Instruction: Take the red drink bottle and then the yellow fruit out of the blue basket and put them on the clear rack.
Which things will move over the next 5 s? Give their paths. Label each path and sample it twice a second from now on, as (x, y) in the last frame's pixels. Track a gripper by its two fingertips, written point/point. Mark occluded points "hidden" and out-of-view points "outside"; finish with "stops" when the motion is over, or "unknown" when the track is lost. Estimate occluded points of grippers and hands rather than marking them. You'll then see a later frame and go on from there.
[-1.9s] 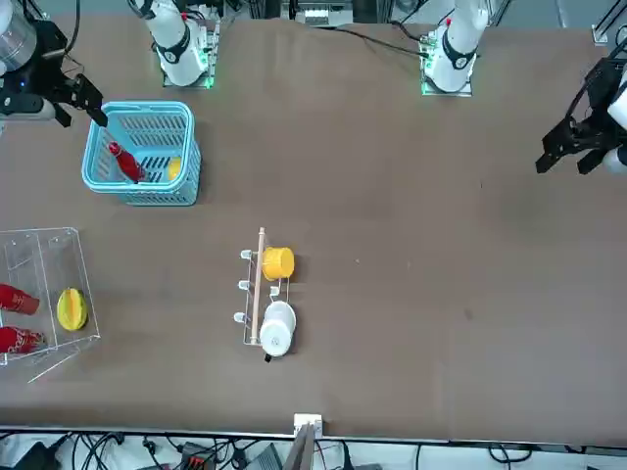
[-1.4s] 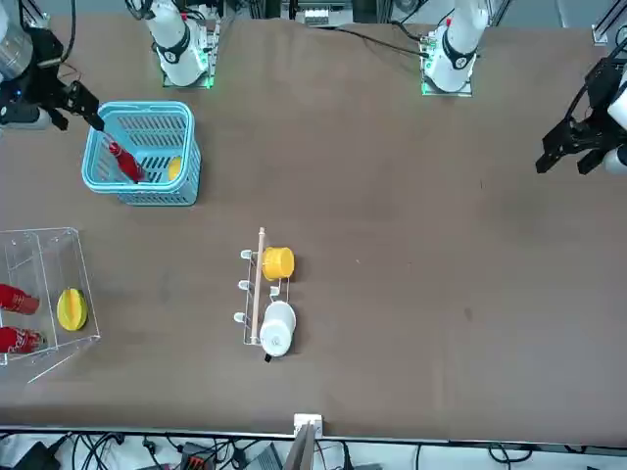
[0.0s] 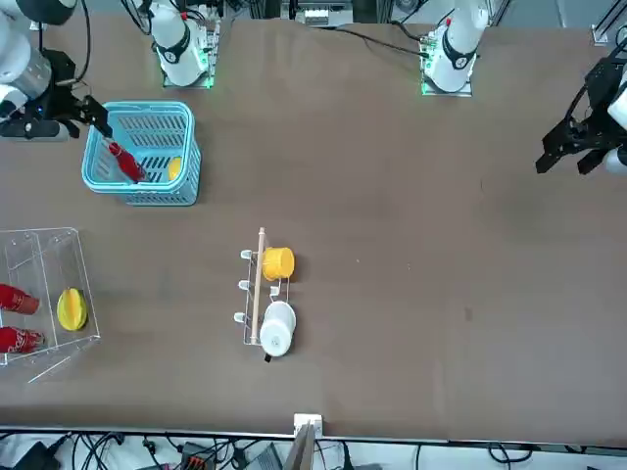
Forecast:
red drink bottle: (126, 164) (126, 164) (126, 164) (126, 164) (126, 164) (126, 164) (126, 164) (126, 164) (126, 164) (119, 160) (110, 155)
left gripper: (76, 136)/(110, 135) (83, 144)/(115, 143) (89, 147)/(118, 146) (95, 149)/(121, 148) (101, 152)/(124, 151) (104, 153)/(127, 152) (106, 155)/(128, 153) (107, 155)/(127, 154) (110, 156)/(125, 154) (101, 150)/(115, 148) (87, 141)/(102, 139)

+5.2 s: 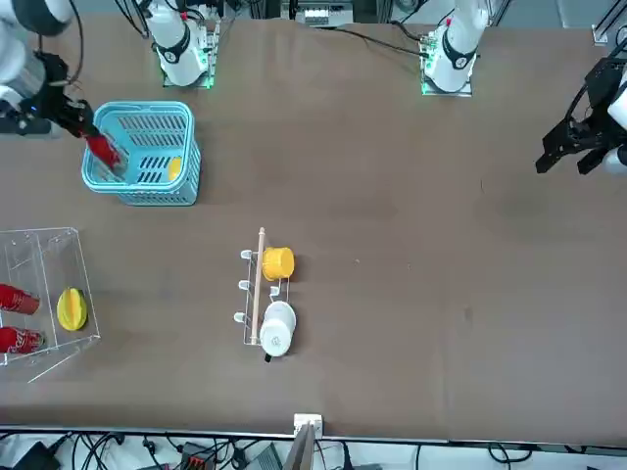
red drink bottle: (105, 153) (73, 143) (46, 153) (29, 177) (15, 205) (1, 232) (3, 241) (7, 243) stops
left gripper: (80, 136)/(96, 134) (43, 124)/(62, 122) (11, 134)/(32, 131) outside outside outside outside outside outside outside outside

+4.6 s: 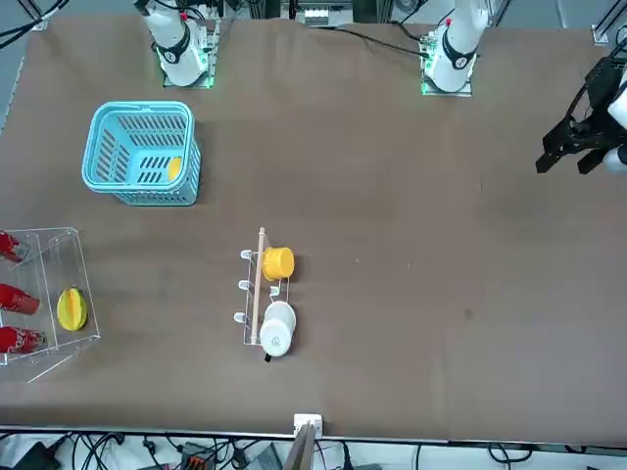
left gripper: outside outside outside outside outside outside (0, 170)/(12, 168) (30, 164)/(52, 163) (60, 159)/(93, 158) (89, 158)/(120, 156) (119, 158)/(148, 154)

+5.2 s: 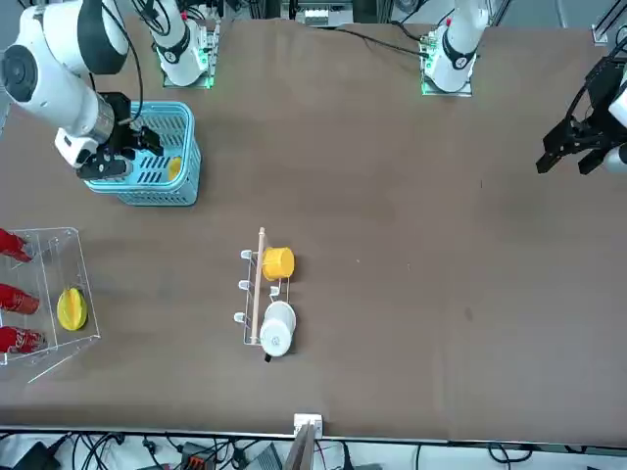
left gripper: (133, 158)/(162, 153) (142, 158)/(168, 154) (150, 161)/(173, 157) (154, 161)/(177, 158) (159, 162)/(180, 159) (162, 163)/(182, 160) (165, 164)/(183, 162) (166, 165)/(183, 163) (166, 167)/(184, 164) stops

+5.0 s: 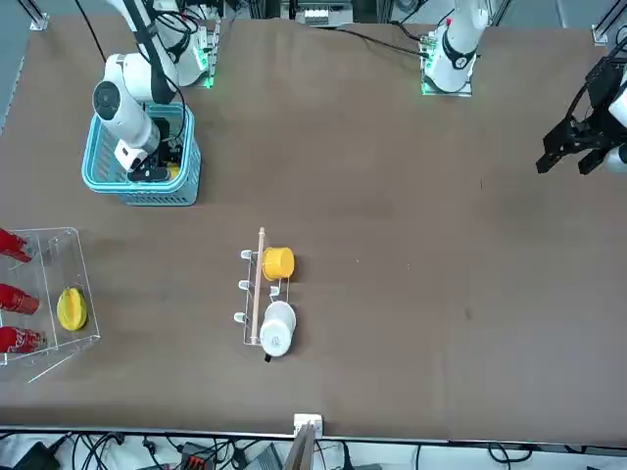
round yellow fruit: (176, 169) (176, 170) (175, 171) (174, 174) (173, 175) (171, 174) (169, 170) (165, 161) (131, 142) (94, 162) (56, 183)
left gripper: (168, 170)/(184, 165) (168, 171)/(184, 166) (168, 172)/(183, 167) (168, 175)/(182, 169) (168, 176)/(181, 170) (165, 175)/(181, 168) (162, 170)/(180, 164) (156, 160)/(178, 154) (122, 140)/(147, 135) (83, 159)/(113, 157) (45, 178)/(78, 179)

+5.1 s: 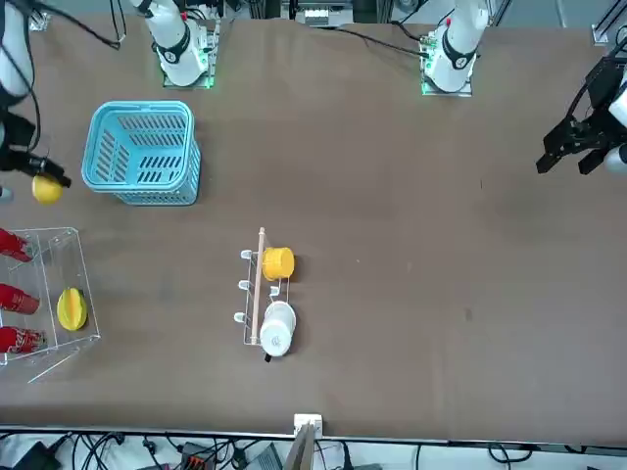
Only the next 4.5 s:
round yellow fruit: (47, 188) (44, 211) (52, 233) (54, 241) (55, 248) (57, 252) (58, 253) (59, 255) stops
left gripper: (35, 183)/(70, 185) (32, 205)/(65, 211) (40, 226)/(72, 232) (42, 234)/(72, 238) (44, 241)/(74, 244) (45, 245)/(75, 248) (46, 247)/(76, 249) (48, 248)/(78, 251) stops

